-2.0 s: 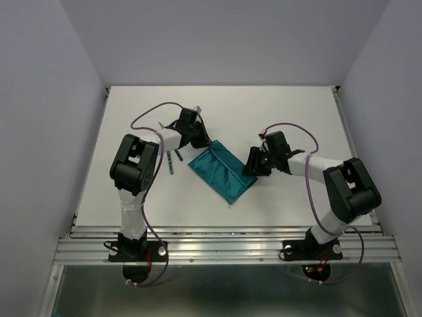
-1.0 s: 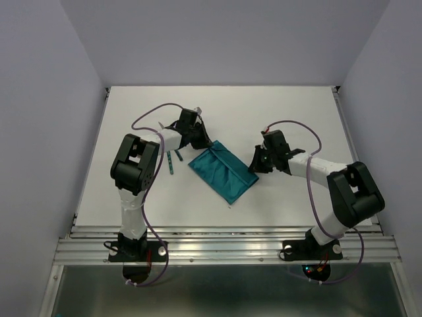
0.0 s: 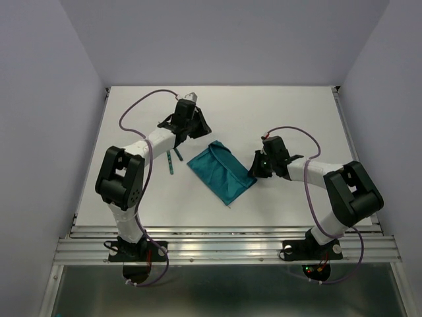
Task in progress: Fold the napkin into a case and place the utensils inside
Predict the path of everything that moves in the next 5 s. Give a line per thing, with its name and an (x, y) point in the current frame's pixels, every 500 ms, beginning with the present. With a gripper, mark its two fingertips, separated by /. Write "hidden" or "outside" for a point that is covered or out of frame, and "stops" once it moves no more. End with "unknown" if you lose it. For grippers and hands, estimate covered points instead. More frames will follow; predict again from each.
robot's left gripper: (208, 132)/(211, 131) (226, 140)/(226, 140) (220, 143)/(220, 143) (220, 146)/(220, 146) (220, 146)/(220, 146) (219, 146)/(219, 146) (219, 145)/(219, 145) (224, 143)/(224, 143) (232, 141)/(232, 141) (230, 142)/(233, 142) (228, 141)/(231, 141)
robot's right gripper: (249, 174)/(249, 174) (249, 174)/(249, 174) (250, 175)/(250, 175) (246, 162)/(249, 162) (230, 152)/(230, 152) (233, 160)/(233, 160) (244, 171)/(244, 171) (254, 180)/(254, 180) (254, 182)/(254, 182) (255, 183)/(255, 183) (254, 171)/(254, 171)

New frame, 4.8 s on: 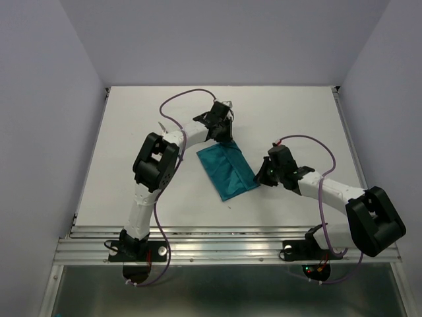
robot's left gripper: (229, 141)/(232, 140) (227, 141)/(227, 141) (222, 142)/(222, 142) (222, 142)/(222, 142) (208, 128)/(218, 127) (200, 156)/(213, 155) (214, 158)/(217, 157) (219, 147)/(219, 147) (222, 149)/(222, 149) stops
robot's right gripper: (254, 178)/(254, 178) (246, 158)/(246, 158) (235, 144)/(235, 144) (229, 144)/(229, 144) (233, 145)/(233, 145) (245, 159)/(245, 159) (245, 158)/(245, 158) (245, 155)/(245, 155) (241, 147)/(241, 147) (242, 146)/(242, 146) (251, 160)/(251, 160)

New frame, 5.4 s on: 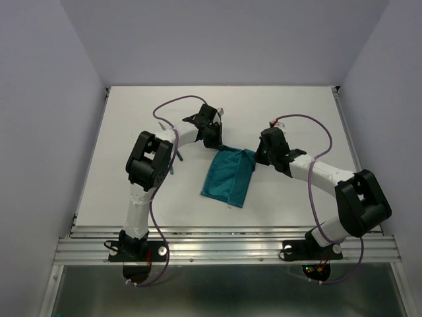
teal cloth napkin: (229, 176) (230, 175) (231, 174) (232, 172) (232, 169) (233, 169) (233, 169) (233, 169) stops
robot's left gripper: (223, 149)/(223, 149) (223, 149)/(223, 149) (223, 148)/(223, 148) (224, 147)/(224, 147) (229, 144)/(229, 144) (231, 144)/(231, 144) (229, 147)/(229, 147) (227, 147)/(227, 147) (228, 146)/(228, 146) (236, 149)/(236, 149) (237, 150)/(237, 150)
robot's right gripper: (256, 155)/(256, 155) (253, 158)/(253, 158) (248, 154)/(248, 154) (247, 151)/(247, 151) (245, 147)/(245, 147) (245, 147)/(249, 148) (255, 145)/(264, 149) (247, 151)/(253, 153) (249, 153)/(252, 155) (247, 160)/(253, 164) (260, 156)/(264, 158)

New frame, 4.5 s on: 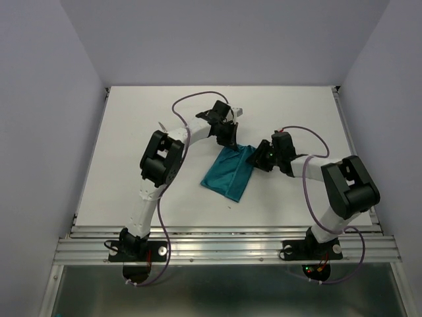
robot's left gripper: (236, 149)/(236, 149) (237, 150)/(237, 150) (237, 150)/(237, 150) (235, 149)/(237, 149) (220, 143)/(234, 145) (225, 152)/(231, 152) (224, 150)/(235, 151) (228, 150)/(228, 150) (229, 149)/(229, 149) (236, 146)/(236, 146) (246, 150)/(246, 150)
robot's right gripper: (247, 160)/(253, 164) (260, 156)/(264, 158) (256, 152)/(256, 152) (254, 151)/(254, 151) stops

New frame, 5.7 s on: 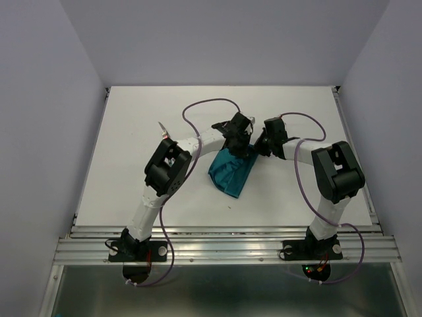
robot's left gripper: (246, 157)/(246, 157) (224, 141)/(233, 141) (221, 138)/(234, 138) (224, 141)/(230, 142) (226, 143)/(233, 144) (231, 145)/(231, 145) (235, 145)/(235, 145) (245, 147)/(245, 147) (250, 151)/(250, 151) stops
robot's right gripper: (253, 149)/(253, 149) (252, 149)/(252, 149) (252, 149)/(252, 149) (252, 149)/(252, 149) (252, 149)/(252, 149) (252, 149)/(252, 149) (252, 149)/(252, 149) (252, 149)/(252, 149) (252, 149)/(252, 149) (252, 148)/(253, 149) (254, 143)/(265, 151)

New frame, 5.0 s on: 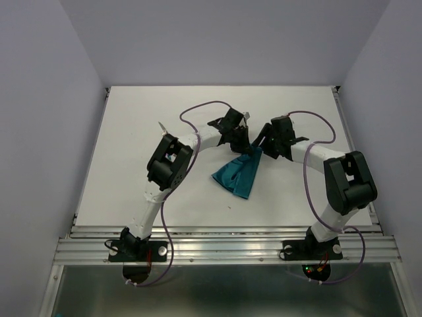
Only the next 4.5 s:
teal cloth napkin: (240, 172) (240, 172) (240, 172) (246, 176) (242, 173) (239, 171) (239, 171) (239, 171) (238, 166) (239, 161)
robot's left gripper: (251, 154)/(251, 154) (252, 153)/(252, 153) (252, 153)/(252, 153) (253, 154)/(253, 154) (246, 153)/(256, 153) (224, 152)/(239, 154) (210, 169)/(225, 169) (221, 174)/(221, 174) (221, 158)/(221, 158) (227, 165)/(227, 165)
robot's right gripper: (254, 144)/(265, 151) (252, 146)/(265, 155) (252, 144)/(262, 151) (255, 148)/(256, 149) (257, 149)/(257, 149) (258, 149)/(258, 149) (258, 149)/(258, 149) (259, 149)/(259, 149) (259, 146)/(259, 146) (258, 143)/(258, 143)

